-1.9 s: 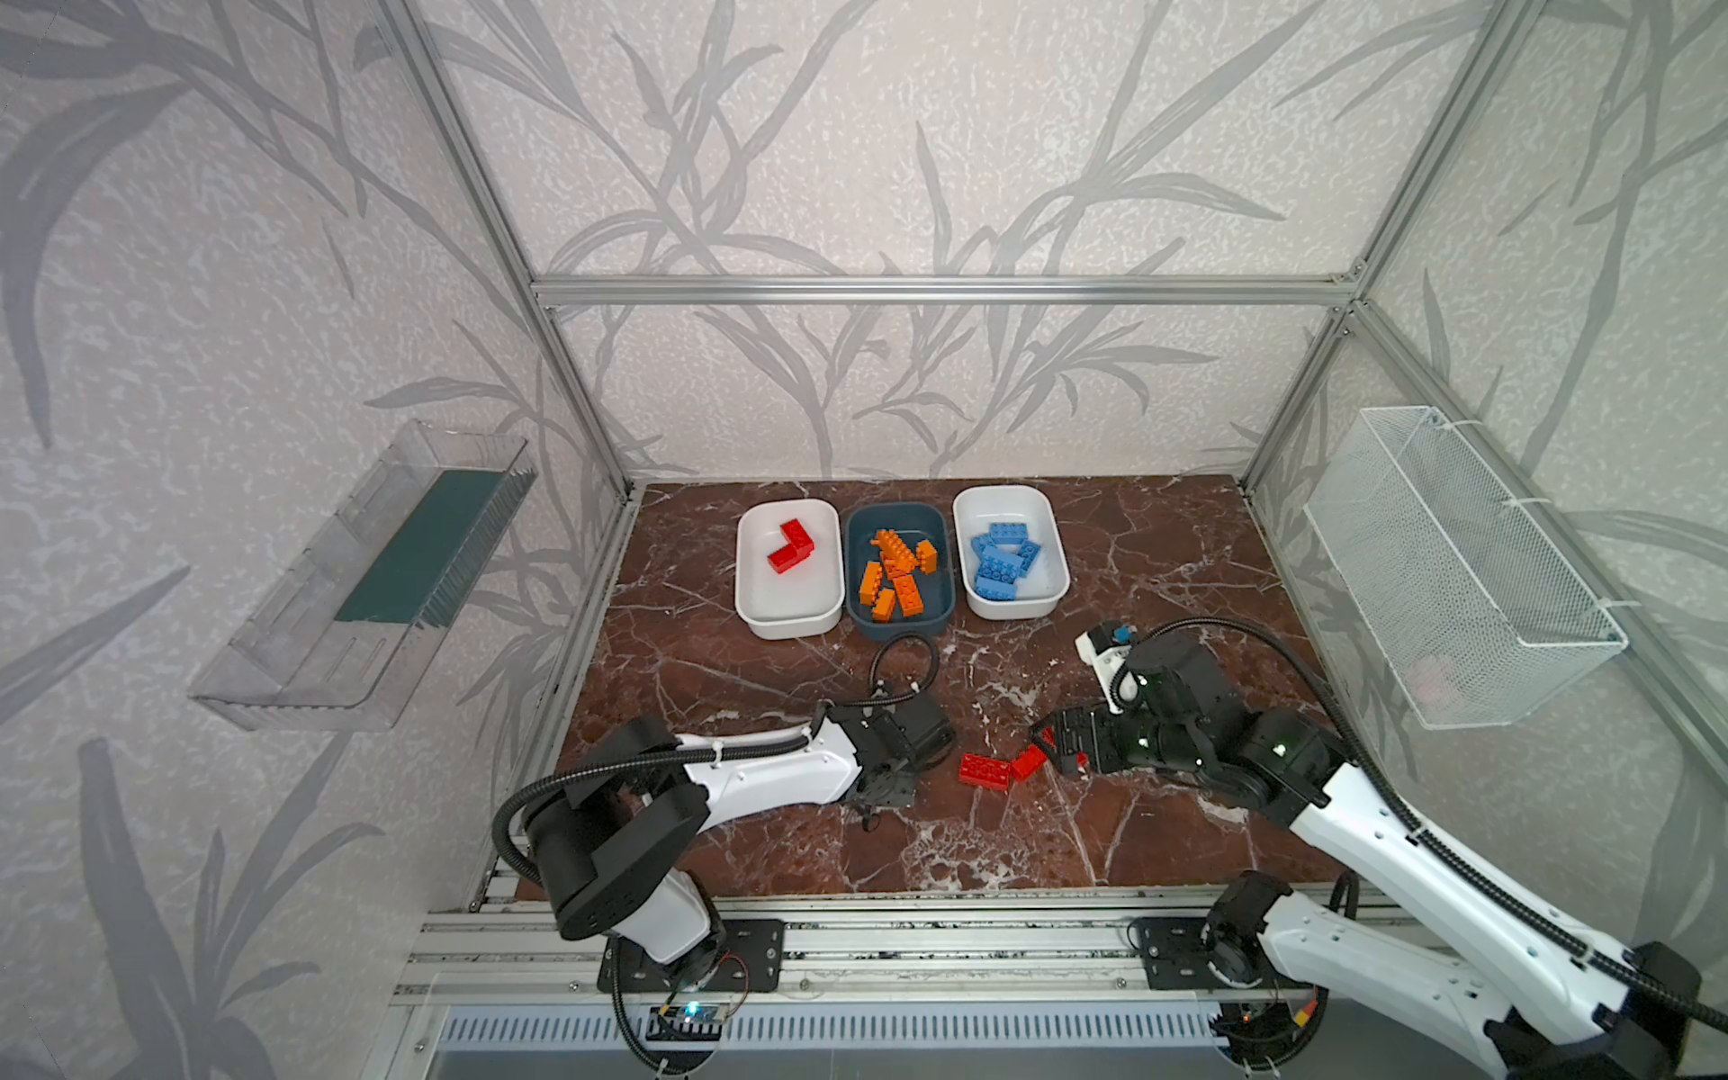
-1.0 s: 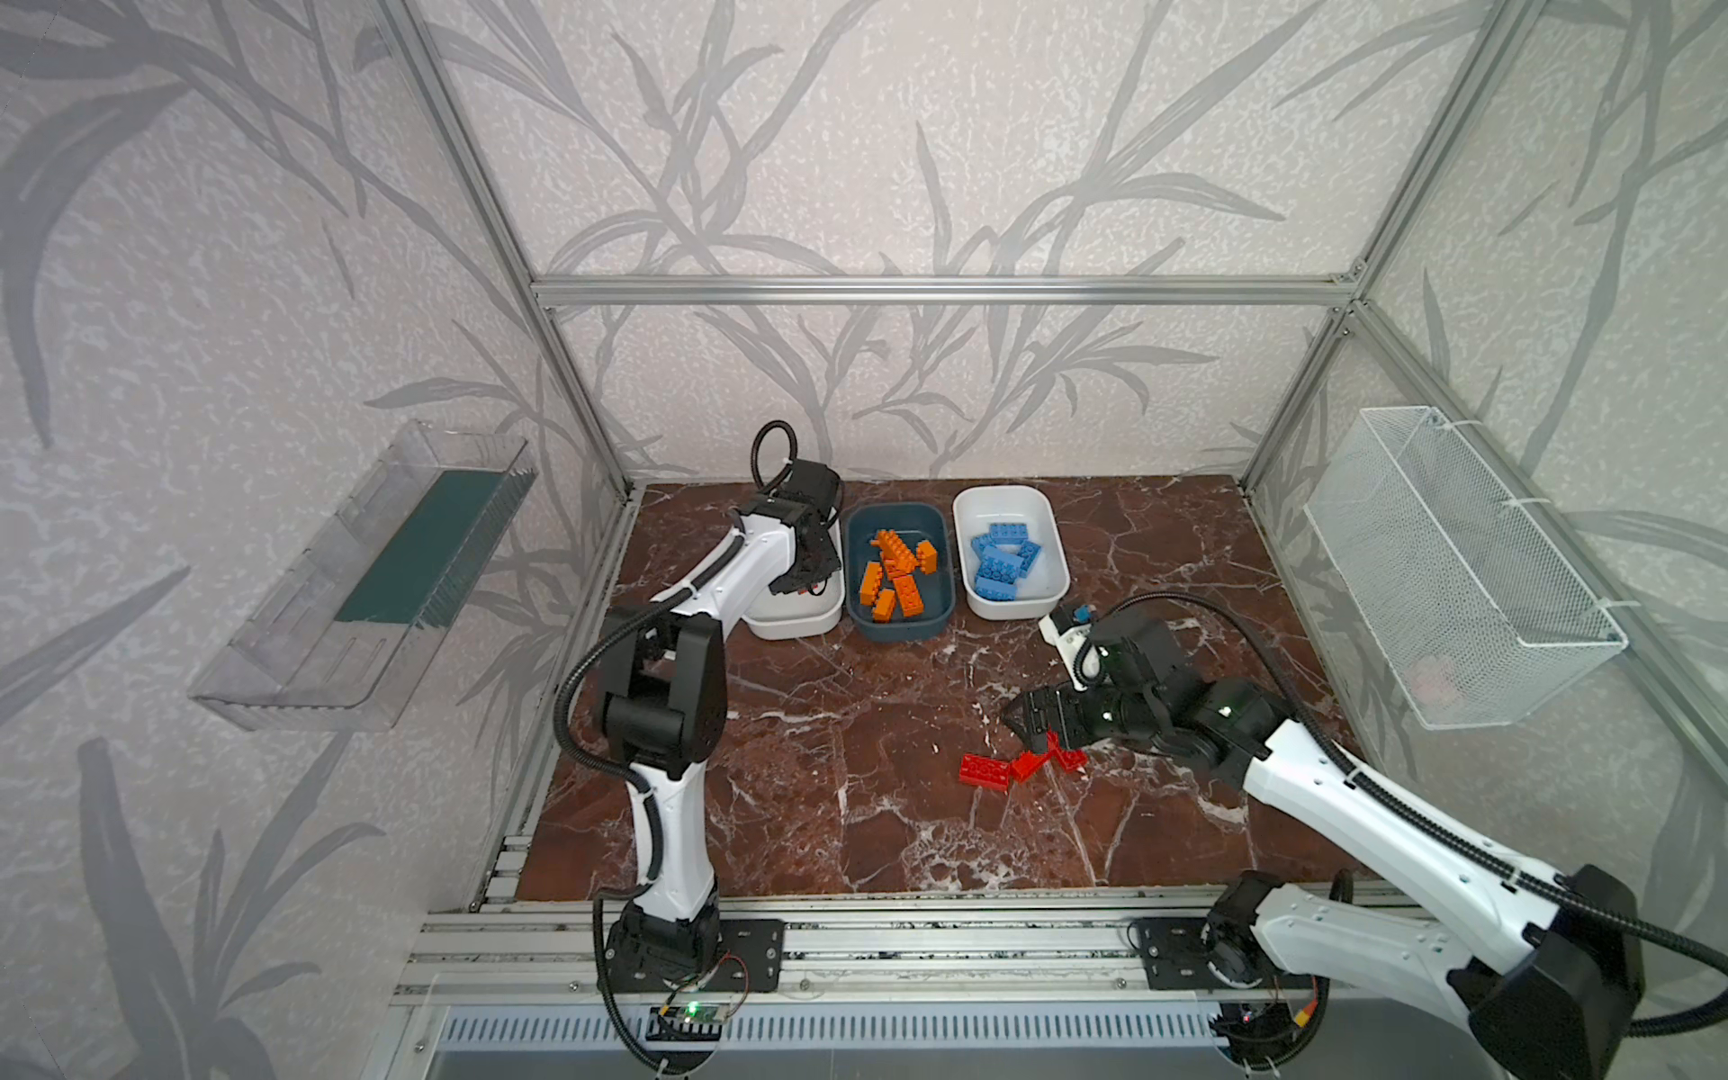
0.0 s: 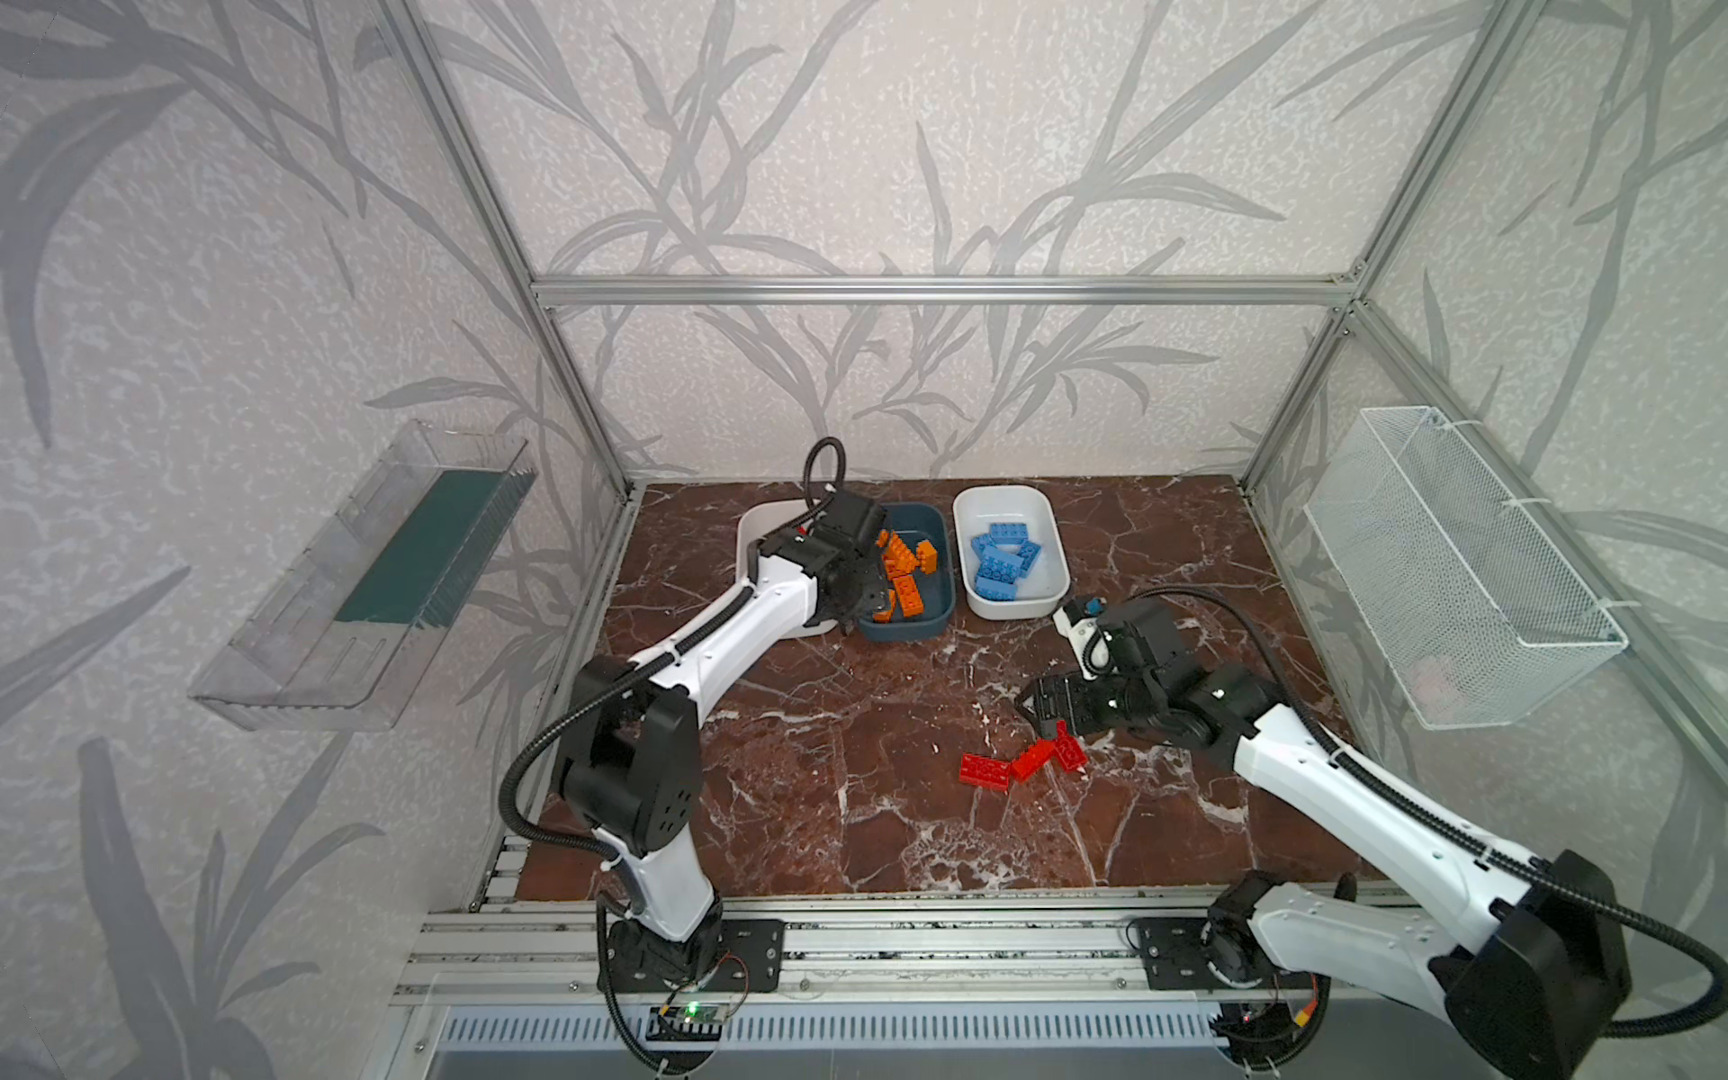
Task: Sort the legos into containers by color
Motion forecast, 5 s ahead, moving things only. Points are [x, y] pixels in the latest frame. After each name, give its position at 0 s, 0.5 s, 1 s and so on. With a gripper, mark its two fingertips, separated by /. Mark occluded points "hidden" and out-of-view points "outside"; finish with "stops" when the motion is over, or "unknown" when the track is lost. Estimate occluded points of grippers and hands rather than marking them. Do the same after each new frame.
red lego brick: [985, 769] hidden hidden hidden hidden hidden hidden hidden hidden hidden [778, 602]
left gripper: [834, 618]/[875, 610] [924, 732]/[954, 713] [977, 794]/[991, 761] [982, 794]/[995, 761] [983, 790]/[994, 759] [983, 786]/[994, 759] [980, 786]/[991, 759] [983, 783]/[994, 759] [952, 750]/[963, 728] [870, 666]/[881, 646] [801, 609]/[797, 588]
right gripper: [1034, 734]/[1015, 702] [1069, 766]/[1054, 730] [1091, 786]/[1077, 748] [1089, 786]/[1075, 748] [1088, 786]/[1075, 748] [1082, 784]/[1069, 746] [1075, 778]/[1061, 742] [1075, 778]/[1061, 740] [1075, 776]/[1061, 738] [1063, 760]/[1047, 726] [1051, 741]/[1034, 708]

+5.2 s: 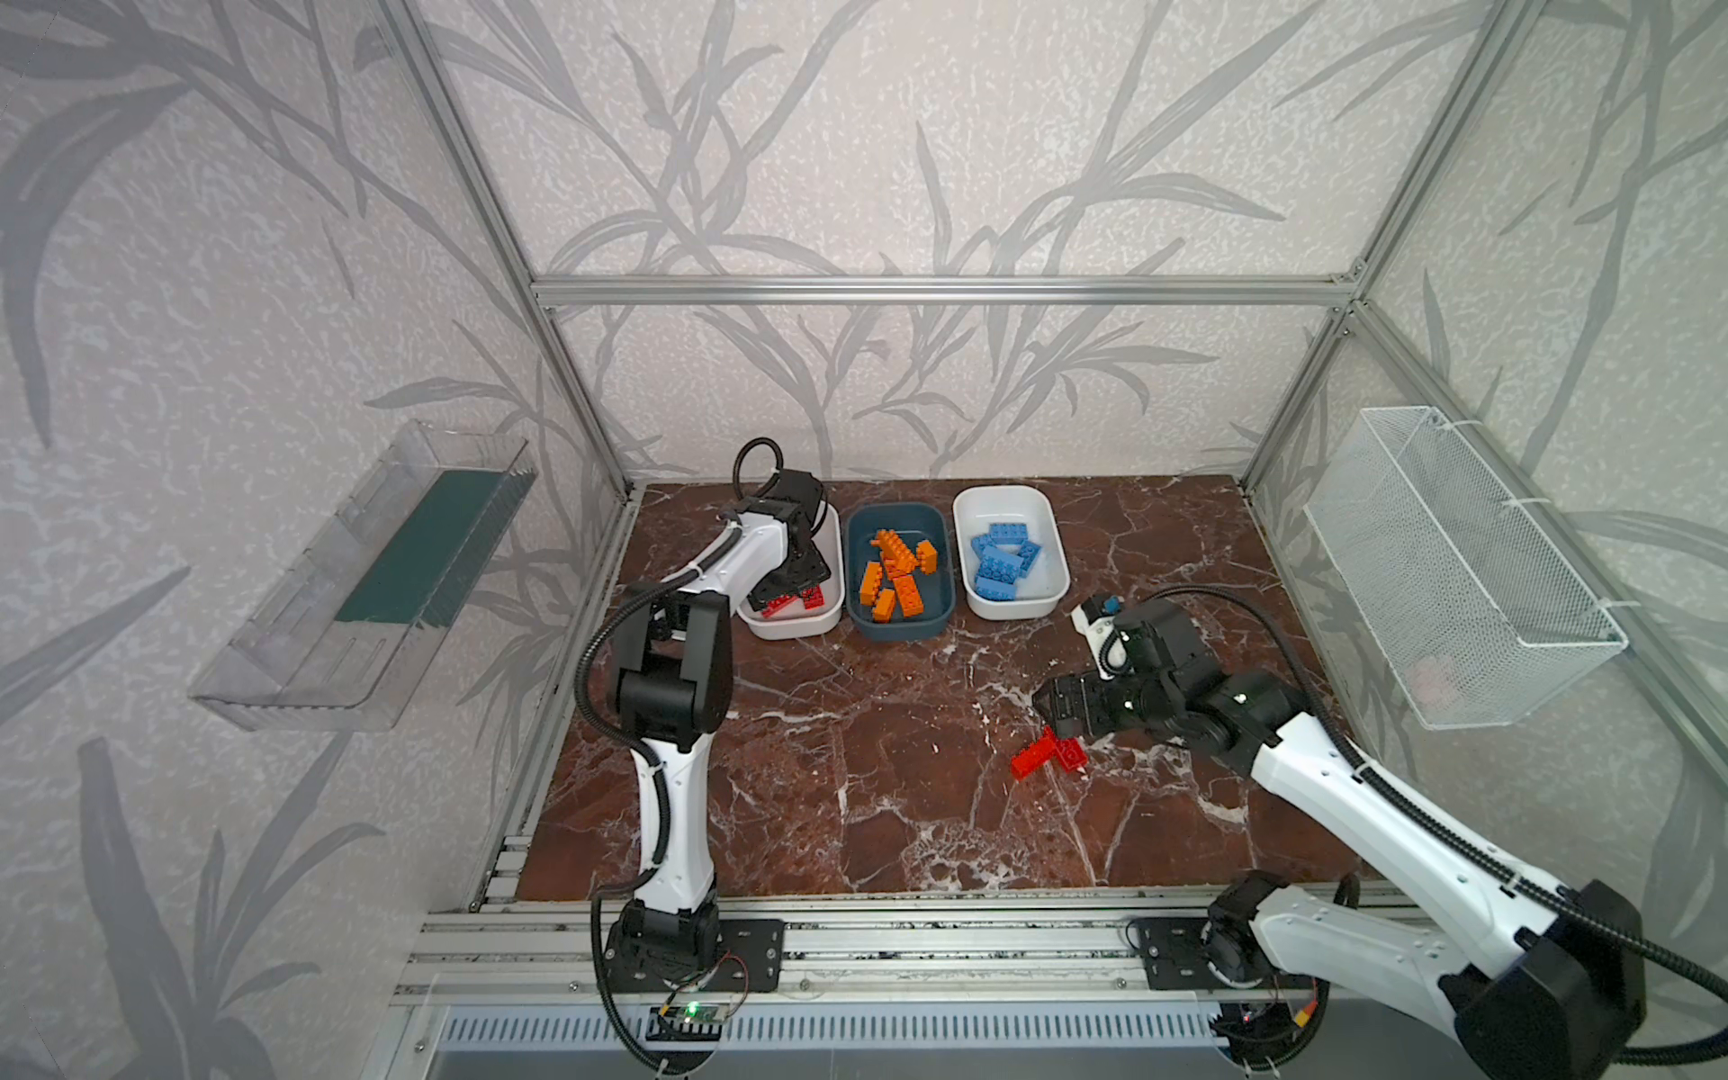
red lego brick: [1031, 756] [1031, 756] hidden hidden hidden hidden hidden hidden hidden [756, 564] [756, 564]
left gripper: [786, 602]/[772, 580] [877, 685]/[894, 667] [979, 756]/[987, 733] [1040, 785]/[1021, 754] [1036, 776]/[1020, 752] [985, 736]/[968, 721] [897, 670]/[878, 660] [810, 604]/[787, 599] [786, 614]/[766, 605] [796, 713]/[829, 694] [775, 753]/[810, 732]
right gripper: [1048, 734]/[1031, 702] [1078, 729]/[1068, 695] [1115, 722]/[1111, 688] [1134, 722]/[1131, 689] [1131, 727]/[1125, 694] [1126, 729]/[1117, 697] [1103, 730]/[1093, 699] [1081, 731]/[1068, 701] [1060, 739]/[1053, 716] [1056, 753]/[1077, 742] [1037, 745]/[1058, 734]

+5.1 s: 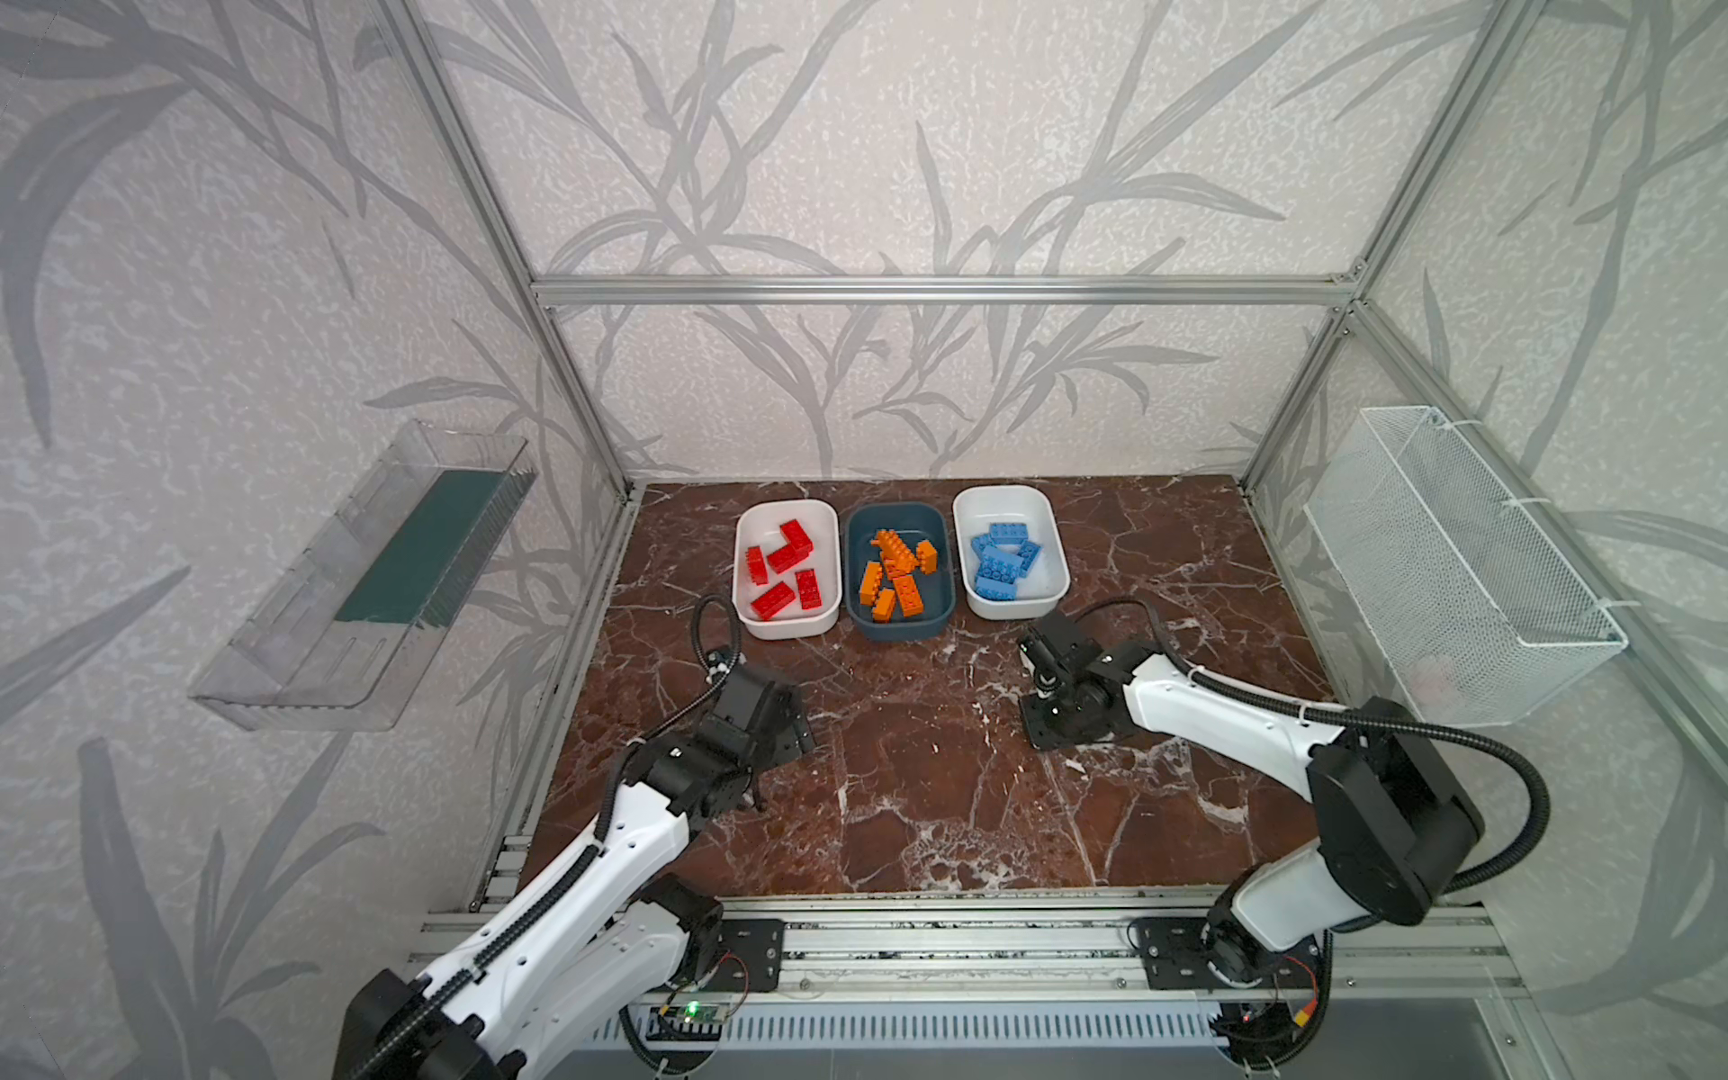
red lego brick: hidden [915, 620] [832, 573] [805, 588] stops
left gripper: [769, 764]/[805, 742] [764, 772]/[799, 750] [756, 772]/[791, 747] [755, 763]/[790, 739] [743, 743]/[779, 723] [732, 704]/[773, 690] [722, 681]/[759, 672] [712, 671]/[746, 664] [716, 659]/[747, 655] [728, 652]/[757, 649] [729, 653]/[759, 651]
right gripper: [1031, 742]/[1053, 732] [923, 642]/[928, 617] [840, 589]/[840, 564] [802, 590]/[798, 563] [824, 590]/[815, 561] [969, 655]/[954, 626] [1061, 694]/[1049, 660] [1099, 695]/[1094, 662] [1109, 681]/[1106, 651] stops

